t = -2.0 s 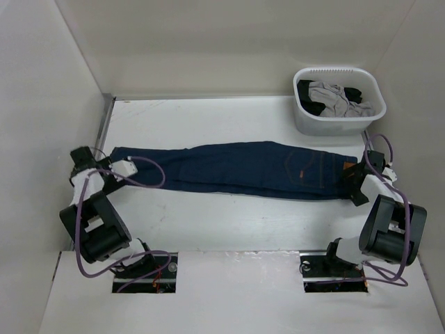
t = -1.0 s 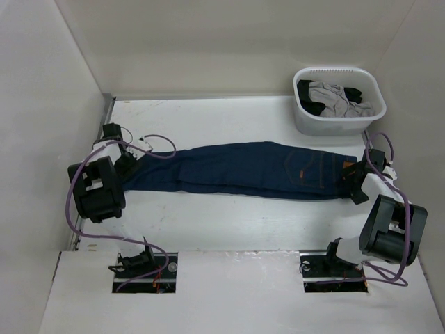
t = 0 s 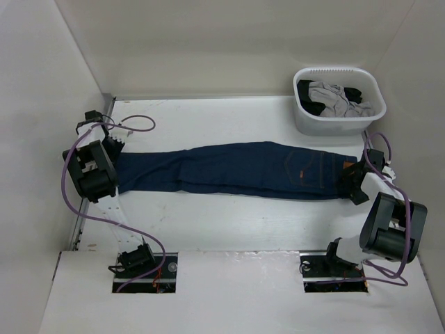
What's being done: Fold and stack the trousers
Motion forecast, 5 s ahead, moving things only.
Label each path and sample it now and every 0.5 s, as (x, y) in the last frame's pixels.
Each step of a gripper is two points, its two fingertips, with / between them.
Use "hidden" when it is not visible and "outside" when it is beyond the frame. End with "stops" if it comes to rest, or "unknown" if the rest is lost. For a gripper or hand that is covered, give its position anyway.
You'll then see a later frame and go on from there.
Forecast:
robot's left gripper: (113, 166)/(115, 167) (111, 141)/(113, 142) (105, 144)/(116, 153) (148, 167)/(153, 178) (143, 175)/(150, 187) (102, 168)/(115, 169) (100, 174)/(111, 172) (103, 169)/(105, 168) (103, 168)/(105, 168) (105, 172)/(111, 171) (106, 169)/(108, 169)
robot's right gripper: (342, 179)/(352, 198) (342, 179)/(352, 197) (340, 176)/(352, 194) (271, 178)/(283, 174) (245, 190)/(251, 182) (244, 185)/(248, 180) (245, 184)/(248, 179) (245, 182)/(248, 178) (244, 183)/(245, 180) stops

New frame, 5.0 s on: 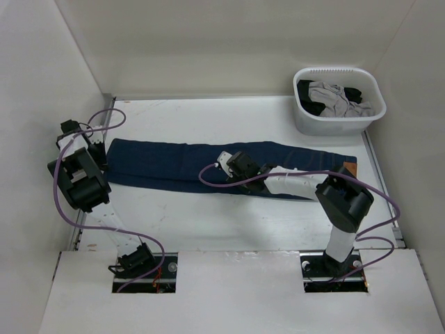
dark blue jeans: (233, 169) (232, 170) (233, 173) (233, 173) (233, 173) (233, 173) (231, 173) (230, 176) (235, 179) stops
robot's left gripper: (106, 169)/(108, 169) (97, 153)/(99, 153) (100, 184)/(108, 184) (96, 179)/(105, 178) (103, 180)/(107, 180) (106, 182)/(108, 181) (100, 169)/(102, 169) (96, 171)/(98, 171) (101, 199)/(103, 200) (98, 195)/(100, 196) (97, 195)/(100, 196)
robot's right gripper: (245, 182)/(245, 182) (247, 177)/(247, 177) (245, 189)/(245, 189) (245, 191)/(245, 191) (245, 191)/(245, 191) (245, 191)/(245, 191) (245, 191)/(245, 191) (250, 191)/(250, 191) (250, 203)/(256, 194) (341, 172)/(354, 192) (345, 185)/(348, 196)

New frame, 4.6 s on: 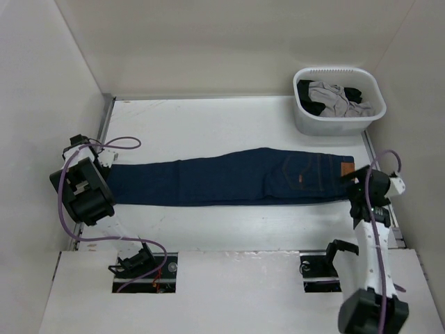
dark blue jeans: (235, 179) (234, 178) (232, 180) (220, 183) (212, 184) (209, 185) (208, 186) (208, 186) (223, 181) (257, 171) (231, 178)
robot's left gripper: (98, 195)/(100, 196) (97, 195)/(100, 196) (97, 191)/(104, 192) (114, 182)/(123, 185) (116, 183)/(124, 185) (117, 183)/(124, 185) (116, 182)/(125, 184) (116, 181)/(125, 184) (119, 179)/(128, 182) (123, 172)/(133, 175) (117, 173)/(127, 175)
robot's right gripper: (344, 177)/(356, 198) (345, 188)/(346, 194) (363, 166)/(364, 167) (270, 148)/(271, 148) (229, 172)/(230, 172) (211, 186)/(212, 186) (215, 183)/(235, 178) (272, 178)/(288, 187) (294, 168)/(294, 168) (264, 140)/(264, 140) (207, 163)/(207, 163)

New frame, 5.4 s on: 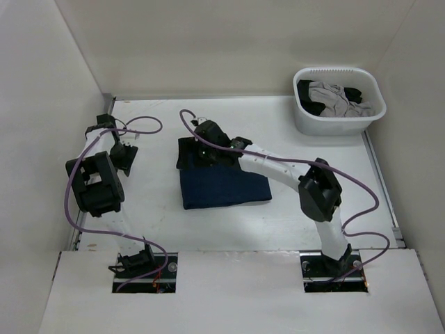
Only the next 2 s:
robot's left gripper: (119, 172)/(129, 175) (182, 153)/(190, 160) (185, 193)/(191, 201) (158, 129)/(171, 137) (73, 125)/(96, 123)
robot's right gripper: (177, 167)/(197, 164) (256, 156)/(259, 157) (262, 193)/(262, 193) (295, 152)/(314, 164) (355, 137)/(380, 151)

